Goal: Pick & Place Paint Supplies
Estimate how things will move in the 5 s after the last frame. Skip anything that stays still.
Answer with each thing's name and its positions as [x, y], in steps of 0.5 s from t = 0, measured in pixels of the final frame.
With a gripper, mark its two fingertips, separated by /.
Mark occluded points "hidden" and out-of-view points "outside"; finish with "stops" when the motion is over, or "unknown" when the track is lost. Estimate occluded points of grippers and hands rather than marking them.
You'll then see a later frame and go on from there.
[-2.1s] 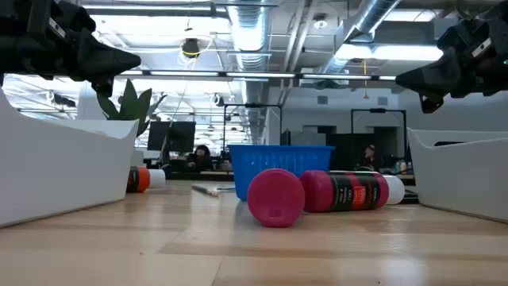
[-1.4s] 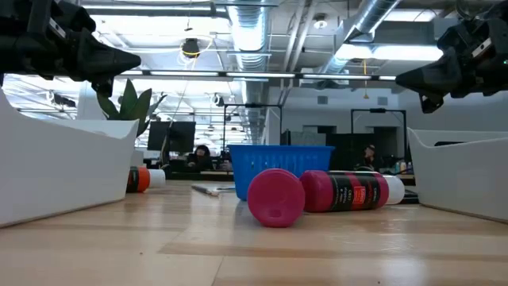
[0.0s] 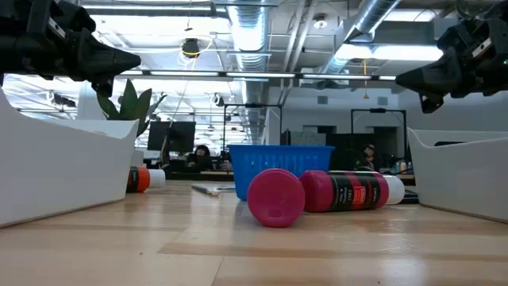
robot's left gripper: [140, 62]/[140, 62] [142, 51]/[142, 51] [139, 23]/[139, 23] [139, 21]/[139, 20] outside [182, 20]/[189, 20] [180, 58]/[189, 60] [180, 60]/[188, 63] stops
robot's right gripper: [395, 82]/[395, 83] [395, 82]/[395, 83] [392, 62]/[391, 62] [397, 27]/[397, 28] [398, 3]/[388, 19] [371, 37]/[372, 50] [377, 102]/[389, 107] [389, 148]/[406, 149] [395, 164]/[409, 162] [401, 181]/[411, 179] [404, 188]/[414, 187]

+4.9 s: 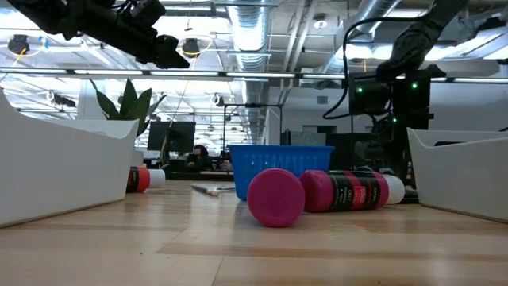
black-handled paintbrush: [411, 195] [411, 195] [411, 195] [411, 195] [410, 194] [396, 174] [383, 138] [402, 101] [438, 64] [468, 76] [497, 88]
robot's left gripper: [179, 62]/[188, 65] [179, 62]/[188, 65] [179, 62]/[188, 65] [181, 62]/[189, 65] [184, 61]/[192, 63] [184, 61]/[192, 63] [184, 61]/[192, 63] [184, 61]/[192, 63] [184, 61]/[192, 63] [188, 28]/[197, 26] [188, 1]/outside
robot's right gripper: [402, 190]/[412, 189] [392, 181]/[402, 181] [393, 185]/[402, 185] [399, 195]/[407, 196] [400, 196]/[400, 196] [385, 178]/[385, 178] [363, 125]/[363, 125] [358, 99]/[358, 99] [385, 92]/[385, 92] [417, 66]/[417, 66] [477, 89]/[477, 89]

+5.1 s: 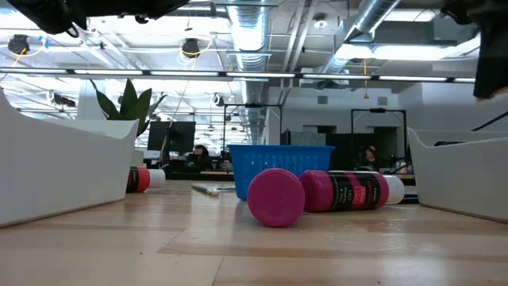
robot's left gripper: outside outside outside outside outside [191, 10]/[198, 6] [191, 54]/[198, 53] [193, 95]/[197, 91] [159, 132]/[161, 131] [152, 159]/[157, 158] [153, 174]/[158, 174]
robot's right gripper: [482, 99]/[482, 99] [451, 95]/[451, 95] [448, 98]/[448, 98] [446, 100]/[446, 100] [451, 102]/[453, 104] [421, 96]/[424, 95] [384, 83]/[389, 81] [384, 89]/[389, 87] [384, 79]/[397, 76] stops

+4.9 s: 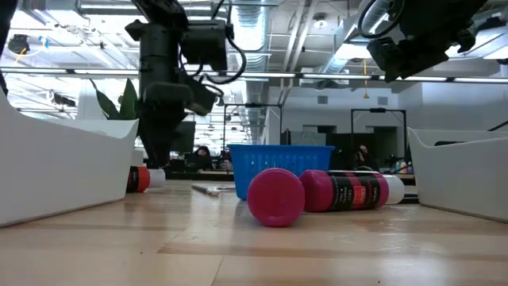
orange paint bottle: [136, 179] [133, 179] [131, 179] [131, 179] [127, 179] [131, 178] [194, 132] [234, 130] [245, 138] [240, 148] [235, 157]
robot's left gripper: [155, 170]/[161, 168] [156, 180]/[162, 181] [153, 178]/[157, 178] [142, 181]/[148, 181] [147, 185]/[151, 185] [154, 183]/[158, 183] [216, 115]/[221, 113] [241, 104]/[246, 103] [249, 123]/[254, 124] [241, 132]/[247, 132] [240, 136]/[246, 137]

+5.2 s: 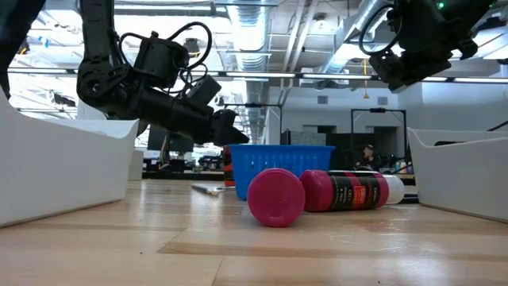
orange paint bottle: [233, 160] [233, 161] [233, 161] [233, 161] [233, 161] [243, 140] [259, 105] [279, 107] [285, 138] [282, 152] [280, 155]
robot's left gripper: [238, 138]/[247, 139] [227, 129]/[236, 128] [232, 129]/[232, 124] [238, 143]/[238, 142] [236, 144]/[237, 143] [246, 129]/[247, 128] [259, 79]/[258, 75] [277, 87]/[277, 83] [287, 125]/[287, 123] stops

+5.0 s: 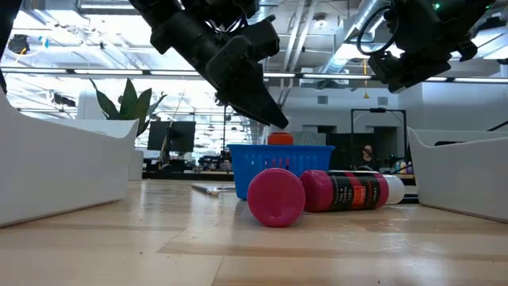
robot's left gripper: [285, 126]/[285, 123] [286, 125]/[285, 121] [279, 130]/[278, 126] [280, 131]/[279, 127] [286, 120]/[285, 114] [281, 94]/[273, 85] [257, 53]/[231, 15] [253, 98]/[279, 43] [258, 174]/[299, 132] [246, 181]/[287, 143] [248, 193]/[292, 159]
robot's right gripper: [389, 90]/[403, 86] [389, 91]/[403, 86] [389, 91]/[404, 86] [389, 91]/[403, 86] [389, 91]/[403, 87] [389, 91]/[403, 87] [384, 84]/[398, 81] [375, 64]/[389, 63] [374, 51]/[387, 54] [374, 50]/[387, 53] [369, 49]/[382, 51]

